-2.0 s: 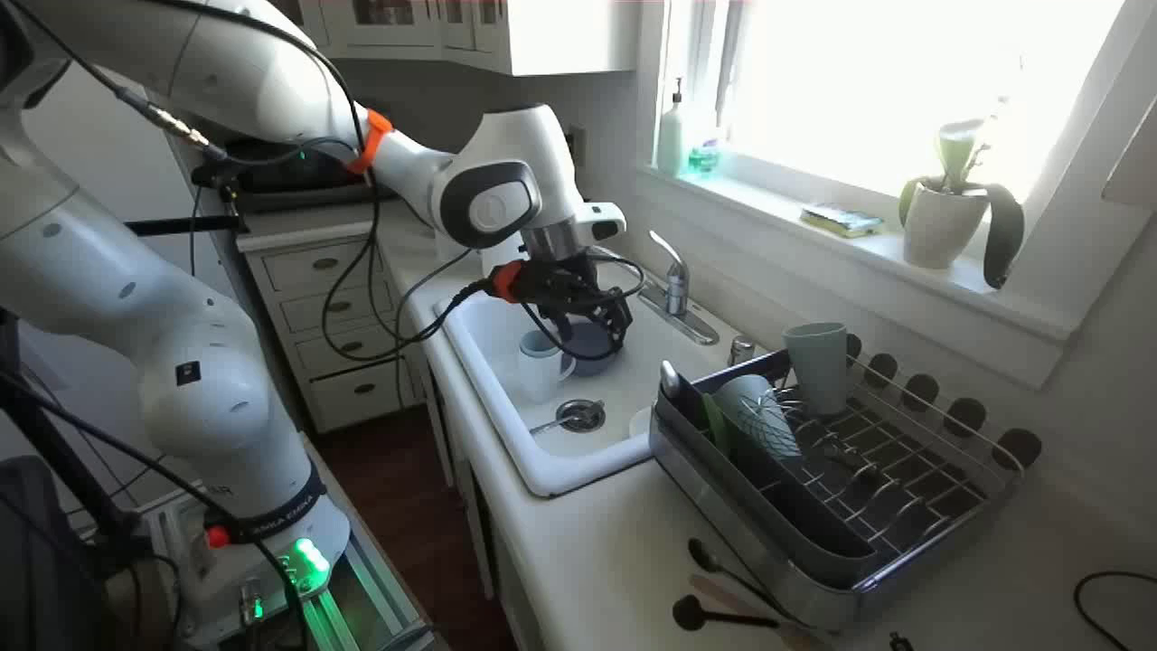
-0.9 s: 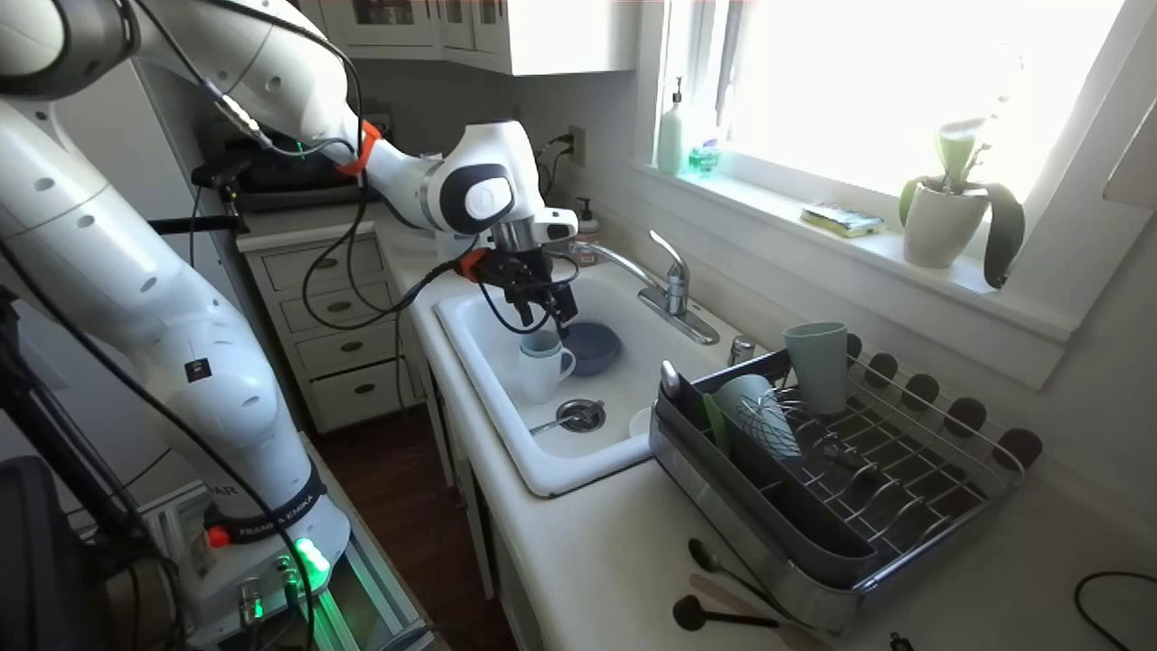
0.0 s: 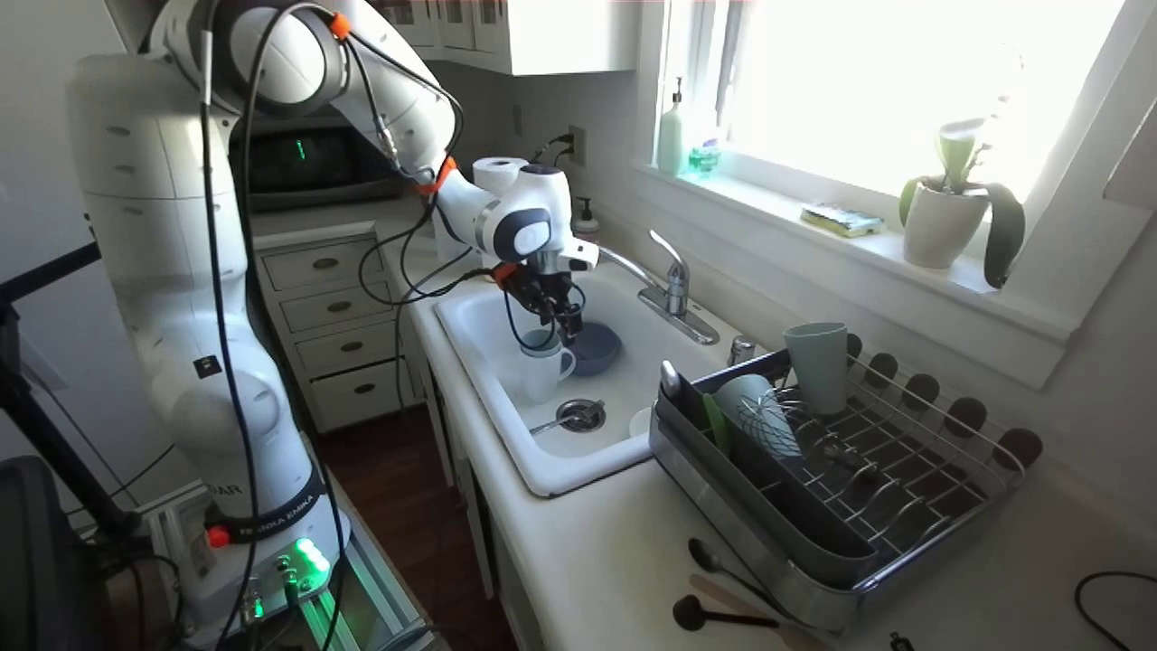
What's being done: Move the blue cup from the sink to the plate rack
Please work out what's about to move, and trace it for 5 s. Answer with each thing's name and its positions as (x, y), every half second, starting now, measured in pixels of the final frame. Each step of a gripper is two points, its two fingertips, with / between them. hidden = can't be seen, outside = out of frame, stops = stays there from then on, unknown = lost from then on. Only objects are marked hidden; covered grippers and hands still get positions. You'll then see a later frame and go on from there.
light blue cup: (539, 363) (539, 363) (539, 363) (540, 362) (540, 360) (539, 350) (531, 319) (542, 284) (561, 250) (593, 234) (654, 251)
gripper: (569, 343)/(547, 324) (566, 349)/(555, 339) (557, 355)/(547, 347) (552, 350)/(551, 349) (552, 349)/(551, 348) (551, 342)/(550, 342) (544, 309)/(542, 308) (535, 271)/(533, 270) (550, 245)/(549, 244) (596, 200)/(595, 199) (672, 185)/(671, 184)

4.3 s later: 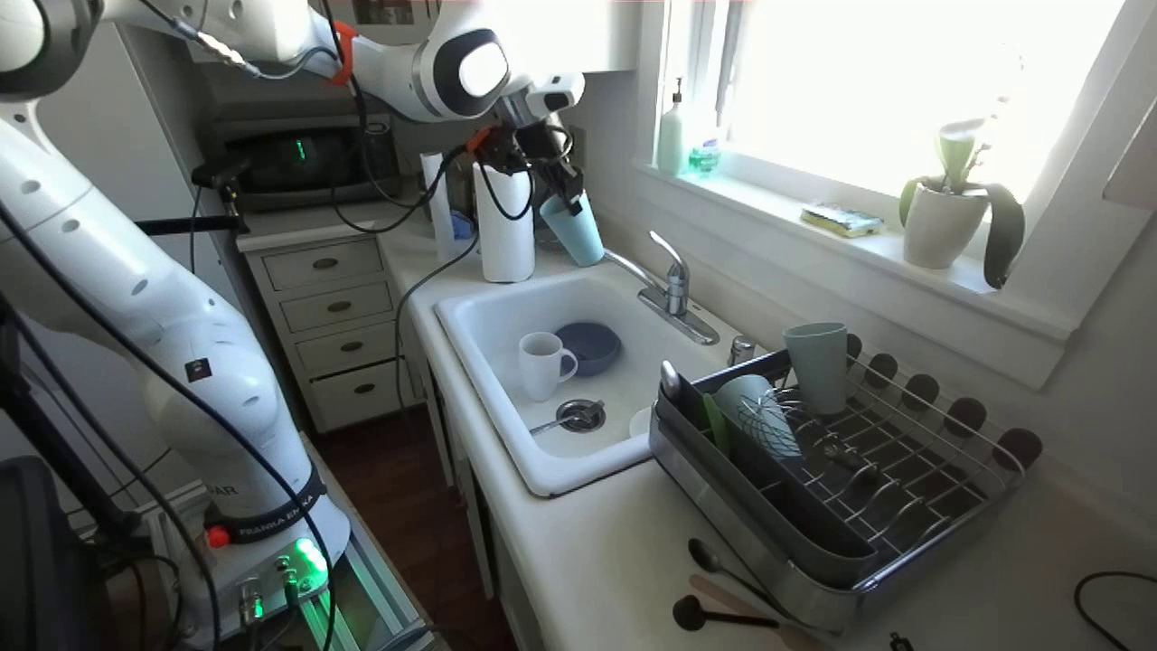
light blue cup: (573, 228) (634, 245) (694, 263) (747, 281) (770, 304) (792, 327) (809, 349) (814, 369) (819, 388) (821, 401) (815, 401)
gripper: (578, 212)/(577, 211) (644, 188)/(643, 188) (713, 198)/(713, 198) (720, 252)/(721, 252) (721, 254)/(722, 254) (757, 264)/(758, 264) (789, 318)/(790, 318) (805, 344)/(806, 343) (808, 357)/(808, 357) (804, 366)/(804, 366) (785, 362)/(785, 363)

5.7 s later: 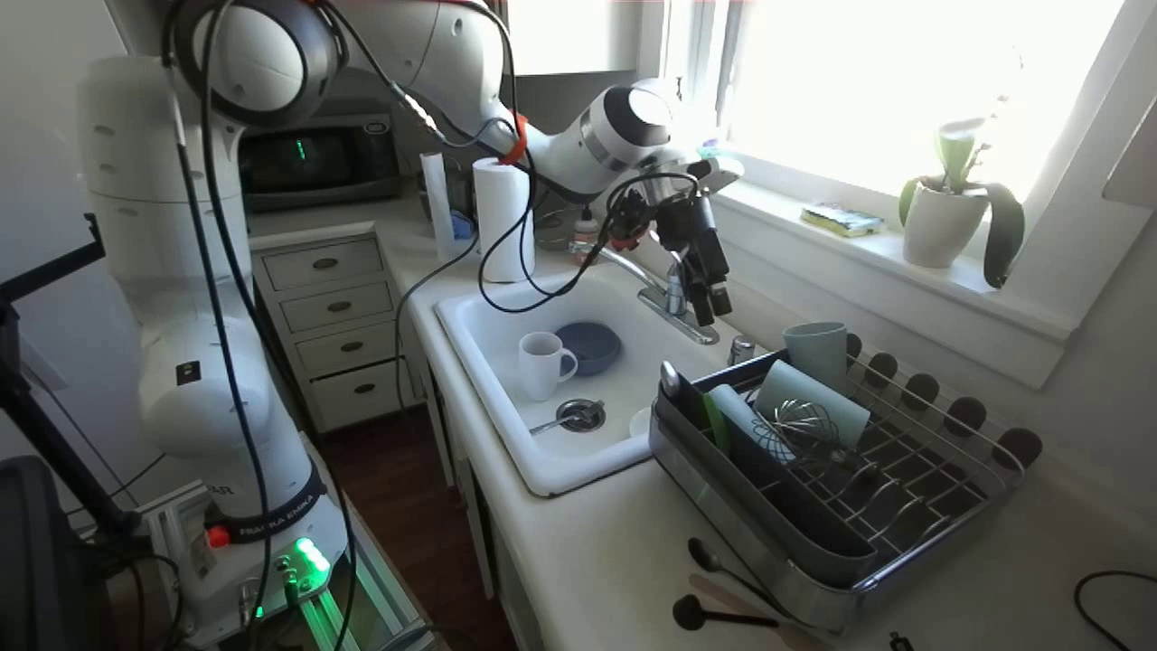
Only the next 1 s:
gripper: (725, 313)/(711, 324) (657, 293)/(634, 296) (620, 269)/(588, 261)

